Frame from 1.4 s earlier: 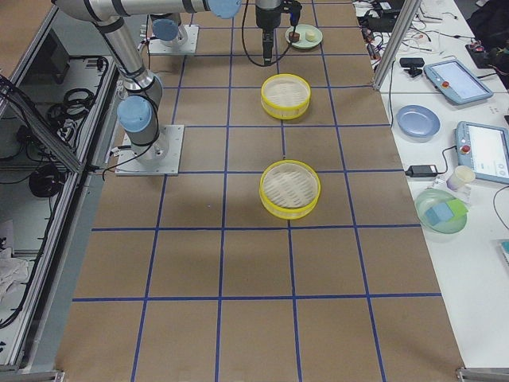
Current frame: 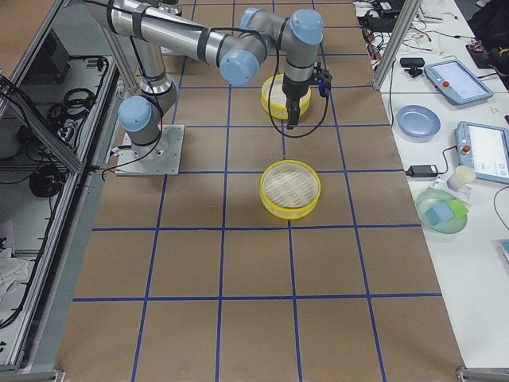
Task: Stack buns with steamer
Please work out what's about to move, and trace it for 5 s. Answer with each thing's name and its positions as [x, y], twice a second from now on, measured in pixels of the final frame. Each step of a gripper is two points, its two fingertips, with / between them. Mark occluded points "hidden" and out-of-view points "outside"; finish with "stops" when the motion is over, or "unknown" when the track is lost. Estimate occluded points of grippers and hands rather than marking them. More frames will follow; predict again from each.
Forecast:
yellow steamer tray: [289, 189] [289, 189] [289, 189] [289, 189] [289, 189] [285, 189] [288, 184] [292, 175] [292, 156] [292, 132] [292, 107]
white bun: hidden hidden hidden [310, 35] [313, 31] [316, 23] [310, 42] [300, 68] hidden hidden hidden
robot's left gripper: outside [306, 8]/[311, 17] [309, 23]/[314, 31] [307, 33]/[311, 41] [312, 32]/[313, 34] [315, 27]/[316, 28] [310, 48]/[312, 48] [298, 75]/[300, 75] [290, 81]/[298, 83] [295, 60]/[307, 62] [299, 23]/[306, 30]
robot's right gripper: [289, 108]/[289, 128] [295, 169]/[298, 192] [295, 202]/[298, 225] [289, 204]/[291, 226] [287, 210]/[288, 221] [287, 214]/[287, 216] [292, 211]/[293, 213] [297, 200]/[297, 202] [297, 184]/[297, 186] [294, 157]/[294, 159] [291, 119]/[290, 120]

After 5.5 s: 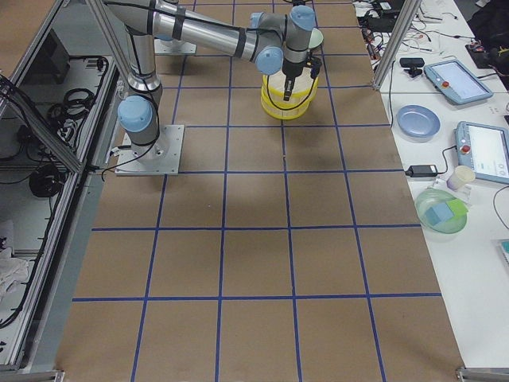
robot's left gripper: [294, 15]/[299, 24] [287, 23]/[291, 32] [289, 30]/[293, 38] [292, 34]/[294, 40] [296, 34]/[296, 35] [303, 23]/[303, 24] [305, 17]/[305, 17] [305, 16]/[305, 17] [305, 16]/[305, 17] [306, 16]/[307, 17] [307, 22]/[308, 22]
robot's right gripper: [286, 98]/[286, 99] [284, 99]/[283, 100] [282, 101]/[282, 102] [283, 102]/[282, 103] [284, 101]/[284, 102] [283, 98]/[282, 99] [282, 98]/[282, 99] [282, 99]/[281, 100] [282, 100]/[281, 102] [283, 98]/[282, 103] [289, 77]/[287, 92]

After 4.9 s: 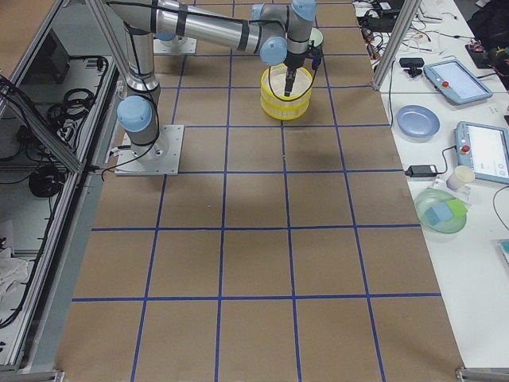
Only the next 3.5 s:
robot's left gripper: [307, 19]/[308, 19] [304, 38]/[305, 38] [291, 57]/[292, 57] [280, 61]/[291, 64] [283, 52]/[296, 54] [296, 27]/[304, 30] [292, 1]/[295, 10] outside
robot's right gripper: [289, 82]/[287, 96] [277, 57]/[275, 73] [272, 50]/[272, 67] [273, 50]/[274, 66] stops

